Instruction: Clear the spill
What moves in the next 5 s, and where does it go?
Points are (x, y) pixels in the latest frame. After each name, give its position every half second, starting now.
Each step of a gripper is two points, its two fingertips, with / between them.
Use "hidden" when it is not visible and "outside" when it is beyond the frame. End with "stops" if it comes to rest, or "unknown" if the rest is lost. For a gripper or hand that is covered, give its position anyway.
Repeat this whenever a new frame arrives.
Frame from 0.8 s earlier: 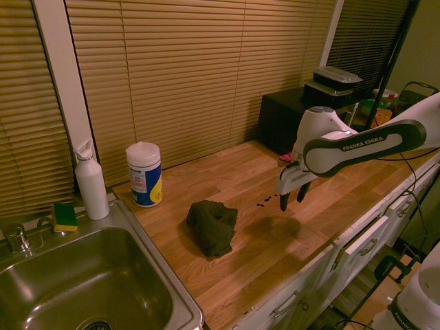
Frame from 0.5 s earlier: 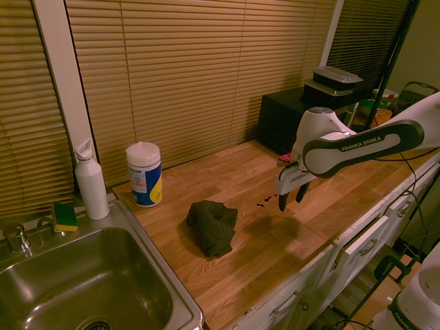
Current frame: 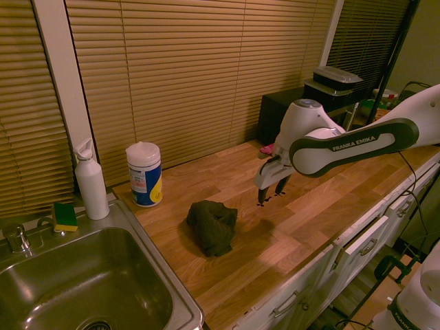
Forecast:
dark green cloth: (212, 227) (212, 227) (212, 227) (212, 227) (212, 227) (213, 227) (213, 226) (217, 225) (234, 218) (249, 210) (269, 199)
gripper: (279, 192)/(263, 201) (248, 189)/(231, 198) (218, 188)/(197, 197) (213, 198)/(190, 205) (215, 203)/(193, 210) (220, 208)/(198, 215) (217, 211)/(203, 216) (217, 209)/(210, 212) (238, 202)/(235, 204) (258, 198)/(255, 199) (276, 190)/(273, 191)

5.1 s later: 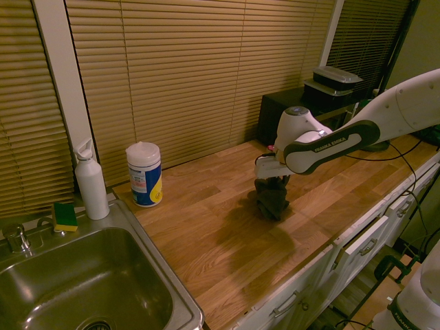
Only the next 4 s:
dark green cloth: (272, 198) (285, 192) (283, 192) (274, 197) (259, 205) (240, 214) (220, 221) (215, 224) (214, 224)
gripper: (278, 190)/(275, 190) (294, 184)/(291, 184) (294, 182)/(290, 183) (276, 186)/(272, 187) (258, 193)/(255, 194) (241, 199)/(238, 200) (215, 204)/(212, 206) (214, 207)/(210, 209) (217, 203)/(208, 208)

